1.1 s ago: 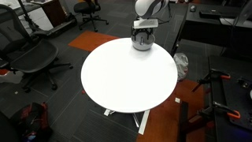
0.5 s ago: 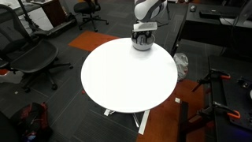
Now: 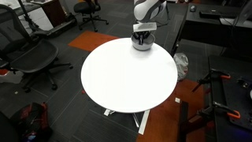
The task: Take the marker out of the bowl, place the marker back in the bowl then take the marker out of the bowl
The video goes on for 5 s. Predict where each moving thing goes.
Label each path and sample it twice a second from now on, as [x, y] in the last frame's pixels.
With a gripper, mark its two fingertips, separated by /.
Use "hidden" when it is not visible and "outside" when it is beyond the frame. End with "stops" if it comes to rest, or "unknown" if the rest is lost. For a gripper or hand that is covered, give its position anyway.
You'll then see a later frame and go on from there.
teal marker: [141, 41] [144, 38] [146, 24] [150, 19] [153, 21] [157, 25] [162, 38] [164, 49] [161, 56] [154, 61] [148, 64]
gripper: [143, 43]/[140, 43] [145, 37]/[142, 38] [147, 24]/[144, 24] [150, 16]/[147, 16] [152, 13]/[149, 14] [153, 23]/[150, 23] [158, 36]/[155, 38] [159, 46]/[156, 47] [157, 53]/[154, 54] [150, 57]/[148, 59] [145, 61]/[142, 62]

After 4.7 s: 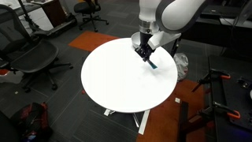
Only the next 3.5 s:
teal marker: [151, 63] [146, 66] [144, 67] [142, 67] [142, 68] [142, 68] stops
gripper: [147, 59]/[145, 60] [143, 62]/[141, 64] [141, 64]/[139, 65] [141, 63]/[136, 65] [144, 60]/[133, 65] [146, 53]/[134, 59] [152, 43]/[140, 48] [158, 34]/[146, 38]

